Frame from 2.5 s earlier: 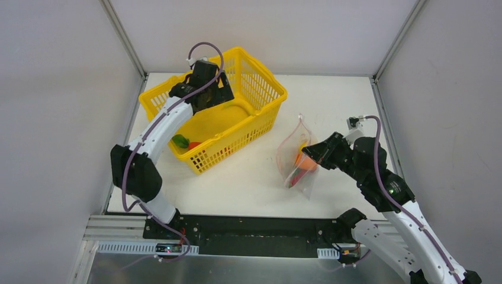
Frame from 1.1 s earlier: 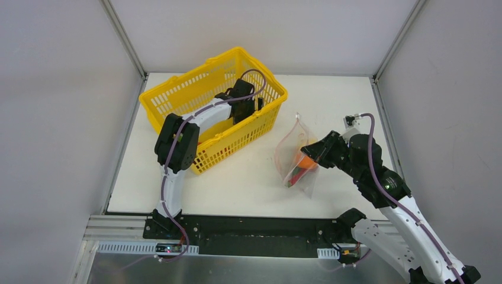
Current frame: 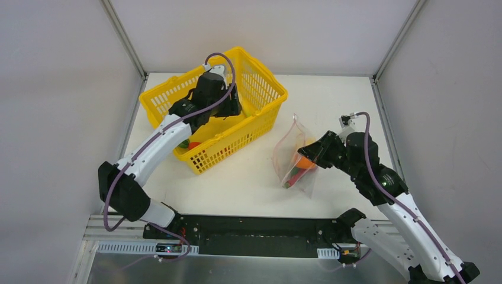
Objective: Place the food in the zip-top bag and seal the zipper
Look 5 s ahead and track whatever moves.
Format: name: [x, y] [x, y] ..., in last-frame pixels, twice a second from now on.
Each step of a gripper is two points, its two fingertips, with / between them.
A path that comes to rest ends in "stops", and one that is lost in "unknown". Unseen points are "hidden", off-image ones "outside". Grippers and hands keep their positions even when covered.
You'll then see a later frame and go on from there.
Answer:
clear zip-top bag: [296, 158] [296, 158] [296, 158] [296, 158] [296, 158] [297, 158] [297, 158] [297, 158] [290, 150] [296, 152] [291, 159]
pale yellow pear: [231, 81] [253, 118] [284, 139] [291, 143] [289, 149] [294, 164] [294, 163] [293, 163] [282, 154] [288, 157] [286, 161]
orange fruit: [306, 160] [305, 159] [305, 159] [304, 159] [305, 159] [307, 160] [307, 160] [307, 160] [294, 162] [303, 164] [305, 164]
yellow lemon: [308, 147] [307, 147] [307, 147] [308, 147] [309, 146] [309, 146] [309, 146] [309, 146] [296, 147] [304, 152] [302, 156]
red chili pepper: [296, 177] [296, 177] [296, 177] [296, 176] [296, 175] [297, 177] [298, 177] [298, 177] [284, 168] [290, 171] [290, 174]
robot's left gripper: [227, 108]/[241, 107] [244, 126]/[258, 129] [277, 145]/[288, 151] [284, 148]/[294, 153] [278, 150]/[294, 154] [271, 147]/[290, 155] [260, 150]/[277, 157] [272, 161]/[275, 162] [282, 141]/[283, 141] [282, 140]/[282, 140] [267, 146]/[267, 146]
robot's right gripper: [299, 149]/[300, 150] [297, 149]/[298, 149] [297, 148]/[297, 149] [297, 149]/[298, 149] [299, 147]/[299, 148] [299, 147]/[300, 147] [299, 146]/[299, 146] [299, 146]/[299, 146] [307, 146]/[308, 146] [310, 146]/[310, 146] [304, 146]/[305, 146]

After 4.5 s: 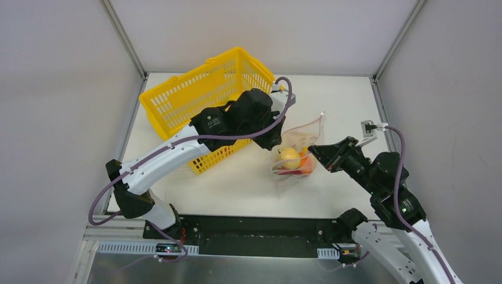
clear zip-top bag: [296, 152] [291, 159] [277, 164] [271, 166] [270, 166] [270, 166] [270, 166] [271, 166] [272, 159] [282, 157] [294, 157]
pale yellow pear: [289, 158] [286, 162] [271, 168] [260, 169] [260, 169] [260, 169] hidden hidden [266, 166] [276, 166] [289, 164]
orange fruit: [304, 164] [305, 164] [291, 166] [280, 163] [280, 163] hidden hidden hidden [277, 163] [288, 165] [302, 167]
yellow lemon: [304, 152] [302, 156] [299, 154] [291, 151] [291, 150] [291, 150] [291, 149] [291, 149] [282, 150] [290, 151] [305, 152]
red chili pepper: [290, 171] [289, 174] [278, 180] [281, 180] [281, 180] [280, 180] [279, 180] [279, 180] [275, 179] [282, 178] [294, 179]
green cucumber: hidden [293, 177] [294, 172] [295, 166] [295, 166] hidden [296, 162] [296, 162] hidden hidden hidden
robot's left gripper: [281, 141]/[282, 141] [266, 145]/[266, 145] [250, 135]/[270, 144] [234, 141]/[254, 151] [222, 162]/[240, 170] [214, 163]/[232, 167] [210, 158]/[228, 163] [204, 159]/[222, 164] [201, 143]/[225, 151] [205, 96]/[232, 99] [225, 99]/[247, 93]
robot's right gripper: [309, 146]/[310, 146] [304, 146]/[305, 146] [301, 144]/[301, 144] [298, 145]/[299, 145] [278, 153]/[285, 157] [250, 155]/[264, 156] [239, 153]/[252, 153] [250, 152]/[250, 152] [273, 146]/[273, 146] [292, 144]/[292, 144] [316, 141]/[316, 141]

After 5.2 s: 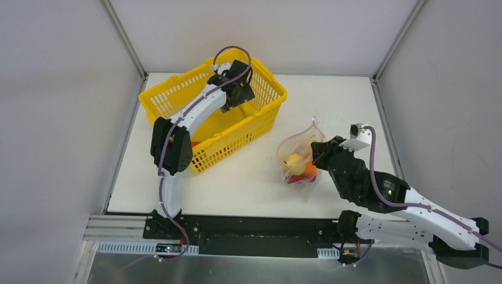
clear zip-top bag: [300, 157] [297, 158] [297, 159] [298, 160] [297, 160] [296, 161] [294, 162] stops
yellow banana: [239, 105] [240, 105] [242, 105] [242, 105] [239, 105] [237, 104] [237, 104] [236, 103] [231, 101] [228, 97] [234, 108]
robot's left gripper: [230, 107]/[248, 99] [236, 111]/[251, 102] [237, 115]/[245, 109] [237, 119]/[247, 112] [236, 119]/[241, 116] [227, 111]/[245, 107] [228, 109]/[242, 106] [235, 114]/[240, 113] [231, 118]/[237, 117] [219, 104]/[225, 103] [226, 117]/[232, 119]
robot's right gripper: [313, 143]/[313, 143] [311, 144]/[311, 144] [311, 144]/[311, 144] [310, 145]/[310, 145] [310, 146]/[310, 146] [307, 146]/[307, 146] [305, 146]/[305, 146] [303, 147]/[303, 147] [301, 147]/[301, 147] stops

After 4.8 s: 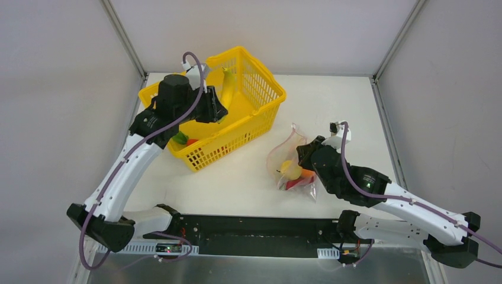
clear zip-top bag: [292, 163] [291, 163] [290, 163] [290, 163] [291, 163] [291, 162] [290, 162] [290, 162] [289, 161] [284, 155] [287, 155]
pale yellow pear: [290, 169] [288, 169] [287, 169] [286, 168] [285, 167] [285, 167] [285, 167] [286, 168] [285, 167] [275, 159] [279, 161]
yellow banana: [226, 93] [251, 138] [268, 158] [276, 155] [279, 153] [282, 153] [285, 154] [290, 156] [290, 156] [287, 150] [290, 153]
orange fruit: [306, 170] [304, 170] [303, 169] [302, 169] [302, 168] [301, 168] [301, 168] [301, 168] [300, 167] [289, 165] [294, 168]
red chili pepper: [296, 183] [296, 182] [295, 181] [294, 180] [293, 180] [293, 180] [293, 180] [294, 180] [292, 179] [277, 173] [279, 175]
robot's left gripper: [221, 110]/[227, 110] [245, 152]/[249, 155] [256, 171]/[261, 174] [265, 166]/[270, 169] [265, 166]/[270, 168] [270, 160]/[278, 164] [271, 159]/[281, 164] [257, 154]/[268, 159] [268, 163]/[269, 163] [274, 143]/[274, 143] [280, 148]/[280, 149]

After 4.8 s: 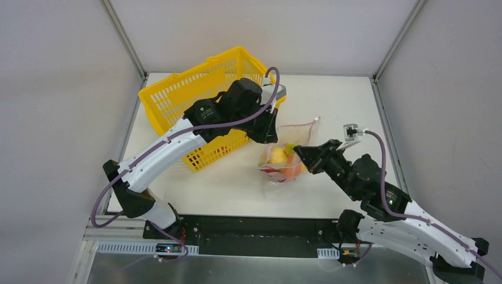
clear zip-top bag: [286, 152] [288, 159] [289, 161] [287, 160] [286, 160] [288, 160] [288, 159] [287, 157] [280, 153] stops
pale yellow pear: [277, 157] [281, 166] [283, 169] [283, 167] [283, 165] [282, 165] [283, 163] [282, 162] [272, 160] [266, 158] [266, 157]
yellow banana: [290, 151] [290, 154] [289, 158] [287, 155] [286, 153] [285, 152] [285, 150] [285, 148] [283, 146] stops
orange fruit: [292, 167] [298, 169] [300, 170] [300, 168] [300, 165] [300, 164] [301, 163] [300, 164] [287, 166] [281, 165] [281, 165]
red chili pepper: [275, 171] [286, 180] [289, 183] [291, 179] [292, 177] [293, 176] [292, 176] [288, 175] [270, 174] [263, 172] [262, 170]
robot's left gripper: [278, 140]/[279, 140] [272, 155]/[274, 156] [250, 142]/[264, 149] [244, 155]/[259, 161] [255, 167]/[269, 173] [256, 171]/[269, 177] [266, 170]/[266, 170] [265, 164]/[266, 164] [251, 154]/[251, 154] [244, 151]/[244, 152] [243, 149]/[243, 149]
robot's right gripper: [295, 147]/[295, 147] [299, 145]/[299, 145] [294, 145]/[294, 145] [283, 141]/[283, 141] [282, 139]/[282, 139] [279, 138]/[279, 139] [280, 138]/[281, 138] [282, 136]/[289, 138] [303, 130]/[318, 130] [299, 140]/[314, 141] [305, 145]/[316, 147]

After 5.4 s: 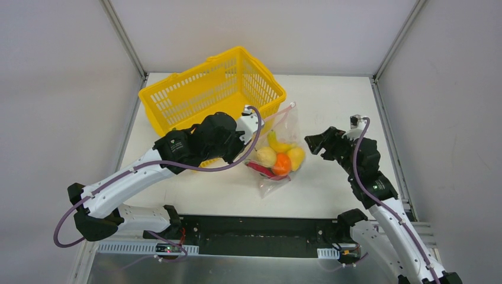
clear zip-top bag: [277, 152] [275, 153] [272, 153] [270, 154] [268, 157] [270, 157] [271, 157] [268, 160] [271, 161] [276, 161] [277, 162]
pale yellow pear: [266, 157] [264, 158] [262, 159] [260, 160] [257, 162] [259, 163] [261, 163] [258, 164] [260, 163] [266, 157] [268, 158]
yellow banana: [279, 144] [278, 145] [277, 146] [275, 147] [272, 150] [273, 151] [274, 151] [274, 154] [278, 155] [285, 157] [288, 161]
orange fruit: [281, 165] [279, 166] [277, 166] [275, 167] [271, 171] [273, 171] [274, 171] [272, 173] [274, 173] [277, 174] [278, 177]
yellow lemon: [295, 158] [293, 159] [291, 160] [289, 161] [287, 164] [288, 164] [289, 164] [287, 167] [291, 170] [295, 180] [296, 186]
red chili pepper: [262, 169] [260, 170] [257, 172] [255, 173] [251, 175] [252, 176] [254, 176] [252, 178] [252, 175] [256, 166] [256, 164]
green cucumber: [276, 174] [274, 175] [271, 175] [269, 176] [266, 179] [268, 179] [269, 179] [267, 180] [268, 179] [273, 182] [275, 186]
robot's left gripper: [244, 148]/[244, 149] [244, 148]/[244, 148] [245, 146]/[246, 147] [238, 151]/[238, 152] [235, 156]/[235, 156] [237, 156]/[237, 156] [240, 157]/[240, 157] [240, 157]/[240, 158] [245, 149]/[247, 157] [223, 124]/[239, 151] [181, 96]/[210, 102]
robot's right gripper: [306, 137]/[320, 139] [307, 137]/[324, 137] [299, 150]/[313, 149] [295, 148]/[310, 144] [290, 143]/[302, 129] [297, 137]/[303, 125] [294, 133]/[298, 122] [292, 132]/[293, 129] [293, 139]/[293, 139] [294, 142]/[294, 142] [296, 148]/[296, 148]

